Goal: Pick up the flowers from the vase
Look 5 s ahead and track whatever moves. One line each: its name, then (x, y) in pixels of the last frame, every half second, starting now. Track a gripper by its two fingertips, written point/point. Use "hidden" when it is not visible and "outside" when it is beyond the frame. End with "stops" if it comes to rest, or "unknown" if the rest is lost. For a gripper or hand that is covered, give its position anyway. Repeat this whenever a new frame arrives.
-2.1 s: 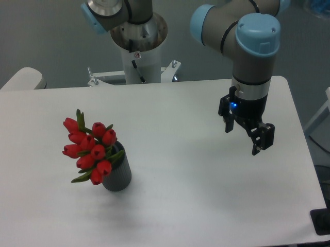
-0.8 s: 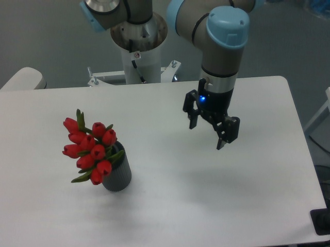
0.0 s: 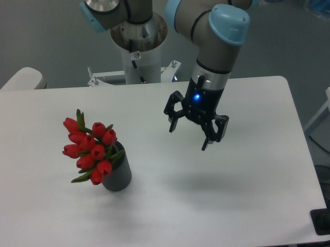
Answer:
gripper: (203, 147)/(173, 131) (201, 147)/(171, 131) (188, 147)/(158, 131) (161, 149)/(133, 130) (140, 151)/(115, 129) (125, 152)/(102, 129) (116, 157)/(95, 133) (111, 160)/(90, 135) (106, 162)/(86, 137) (102, 162)/(87, 143) (98, 160)/(89, 149)

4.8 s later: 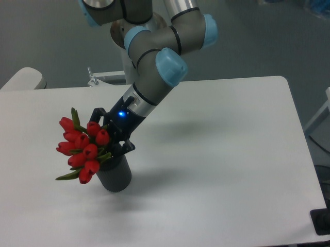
red tulip bouquet: (86, 148) (88, 151) (99, 148) (110, 139) (114, 128) (122, 121) (130, 115) (140, 113) (165, 111) (213, 130) (234, 151)
gripper: (99, 161)/(88, 147) (98, 159)/(92, 151) (106, 158)/(100, 150) (116, 151)/(107, 143) (112, 143)/(103, 135) (116, 138)/(106, 130) (129, 133)/(119, 125) (131, 130)/(120, 122) (156, 127)/(145, 120) (207, 145)/(196, 139) (233, 168)/(221, 162)

